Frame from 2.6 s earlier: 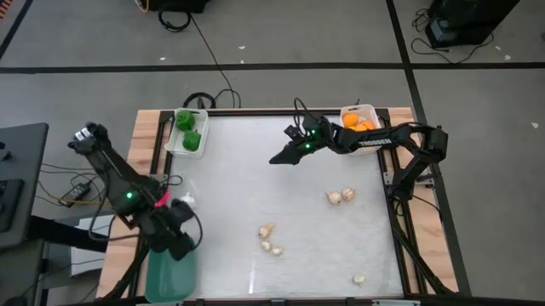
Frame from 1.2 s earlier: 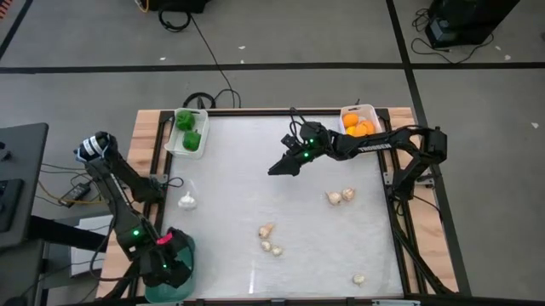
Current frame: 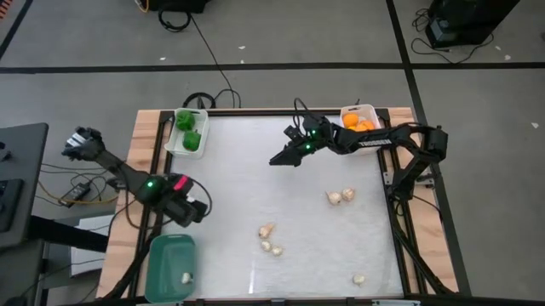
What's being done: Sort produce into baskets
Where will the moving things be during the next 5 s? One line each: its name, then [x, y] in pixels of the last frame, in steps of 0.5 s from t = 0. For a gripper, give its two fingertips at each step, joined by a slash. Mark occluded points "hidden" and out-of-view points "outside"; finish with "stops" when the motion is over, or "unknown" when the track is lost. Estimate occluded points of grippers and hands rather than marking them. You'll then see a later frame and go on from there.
robot's left gripper: [182, 202]/[199, 210] [189, 190]/[202, 200] [192, 181]/[203, 192] [192, 191]/[200, 202] [188, 193]/[196, 207] [183, 198]/[192, 210] [187, 198]/[195, 207] [198, 189]/[206, 197] [187, 199]/[195, 209] [182, 225]/[191, 233] [167, 253]/[177, 261]

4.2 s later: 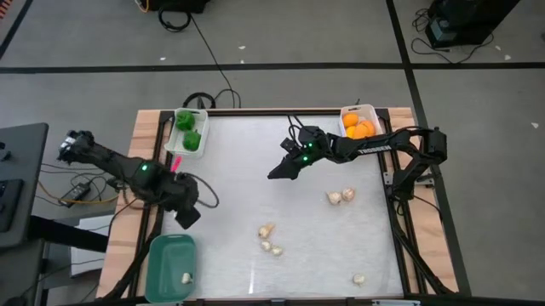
robot's left gripper: [181, 209]/[190, 218] [179, 239]/[188, 246] [168, 255]/[179, 264] [171, 256]/[183, 266] [169, 259]/[182, 267] [167, 262]/[181, 271] [170, 261]/[185, 275] [177, 244]/[189, 254] [194, 199]/[203, 212] [213, 179]/[219, 193] [241, 179]/[244, 193]
robot's right gripper: [268, 176]/[269, 174] [269, 170]/[271, 167] [269, 167]/[271, 164] [269, 167]/[271, 163] [272, 171]/[275, 168] [271, 169]/[273, 164] [265, 163]/[266, 155] [266, 152]/[269, 147] [272, 154]/[275, 151] [280, 168]/[284, 165] [304, 170]/[310, 165]

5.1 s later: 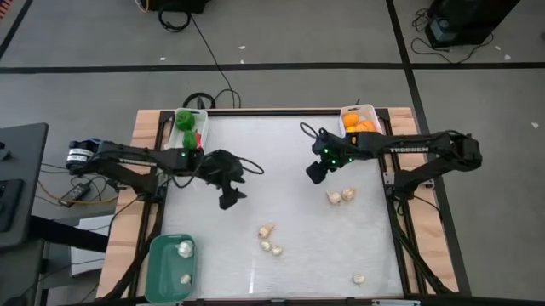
pinkish garlic bulb: [348, 195] [350, 195] [352, 196] [354, 196] [352, 219] [351, 232] hidden hidden hidden hidden [351, 235]
robot's left gripper: [245, 183]/[246, 197] [248, 186]/[250, 203] [255, 169]/[261, 186] [257, 170]/[265, 183] [257, 179]/[266, 189] [257, 178]/[266, 188] [257, 176]/[265, 187] [255, 175]/[263, 188] [257, 181]/[263, 195] stops
robot's right gripper: [310, 173]/[316, 168] [318, 190]/[324, 185] [346, 190]/[356, 186] [344, 196]/[359, 191] [350, 204]/[363, 198] [344, 228]/[357, 222] [344, 240]/[357, 234] [348, 244]/[361, 238] [348, 244]/[359, 239] [346, 251]/[358, 244] [348, 254]/[358, 247]

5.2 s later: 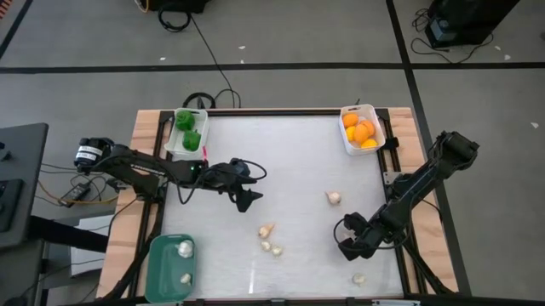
pinkish garlic bulb: [351, 235] [323, 215] [295, 195] [284, 188] [282, 182] [282, 181] [282, 180] [276, 179] [238, 180] [210, 216] [190, 249]
robot's left gripper: [257, 182]/[263, 195] [260, 185]/[266, 195] [264, 171]/[269, 177] [263, 169]/[267, 186] [273, 173]/[275, 189] [280, 172]/[282, 183] [281, 174]/[281, 176] [276, 173]/[277, 176] [240, 174]/[242, 176] [212, 206]/[213, 208] [191, 246]/[192, 249]
robot's right gripper: [349, 251]/[359, 245] [320, 234]/[326, 228] [293, 202]/[297, 194] [282, 198]/[283, 190] [280, 190]/[281, 182] [279, 189]/[280, 180] [279, 188]/[280, 180] [283, 192]/[287, 180] [293, 195]/[298, 183] [298, 196]/[304, 185] [307, 201]/[312, 190]

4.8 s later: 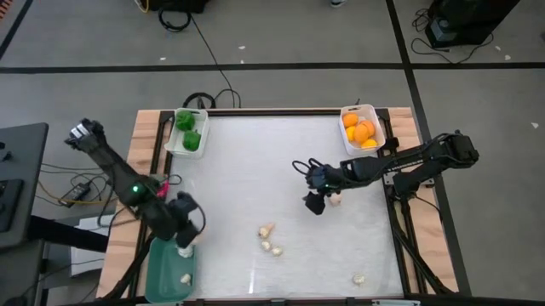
pinkish garlic bulb: [193, 238] [186, 266] hidden [186, 267] stops
pinkish garlic bulb: [334, 198] [334, 198] hidden hidden [333, 199] [312, 202] [285, 203] [265, 205] stops
robot's left gripper: [198, 230]/[200, 232] [185, 256]/[186, 259] [177, 264]/[182, 271] [191, 244]/[197, 251] [206, 231]/[210, 238] [209, 210]/[213, 218] [222, 198]/[228, 208] [240, 195]/[246, 209] [253, 190]/[259, 203] [262, 193]/[263, 197] [262, 196]/[262, 196]
robot's right gripper: [303, 199]/[309, 188] [311, 201]/[316, 190] [337, 197]/[344, 186] [339, 206]/[347, 192] [337, 208]/[342, 199] [310, 207]/[313, 201] [286, 212]/[286, 206] [266, 213]/[265, 205] [265, 212]/[263, 202] stops

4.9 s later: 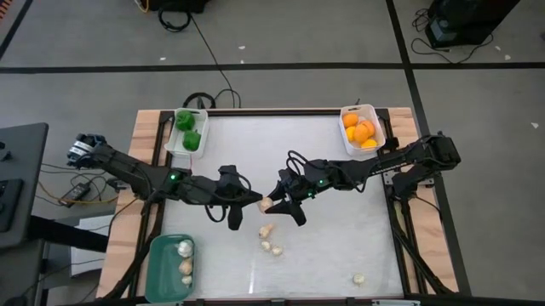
pinkish garlic bulb: [265, 204] hidden hidden hidden hidden [171, 268] stops
long-stemmed beige garlic bulb: [266, 231] [266, 231] [266, 231] [266, 231] [266, 231] [266, 231] [266, 231] [252, 222] [249, 195] [250, 202] [245, 200]
robot's left gripper: [263, 196]/[263, 196] [248, 202]/[248, 202] [218, 221]/[218, 221] [174, 250]/[174, 250] [168, 251]/[171, 254] [165, 251]/[173, 258] [195, 229]/[202, 235] [215, 213]/[221, 221] [228, 199]/[233, 208] [242, 185]/[250, 202] [244, 190]/[251, 206]
robot's right gripper: [265, 211]/[263, 201] [269, 208]/[270, 195] [286, 201]/[294, 191] [290, 211]/[296, 202] [272, 227]/[271, 213] [273, 231]/[270, 218] [273, 233]/[270, 221] [263, 223]/[263, 222] [260, 198]/[260, 198] [261, 204]/[261, 204] [258, 203]/[258, 203]

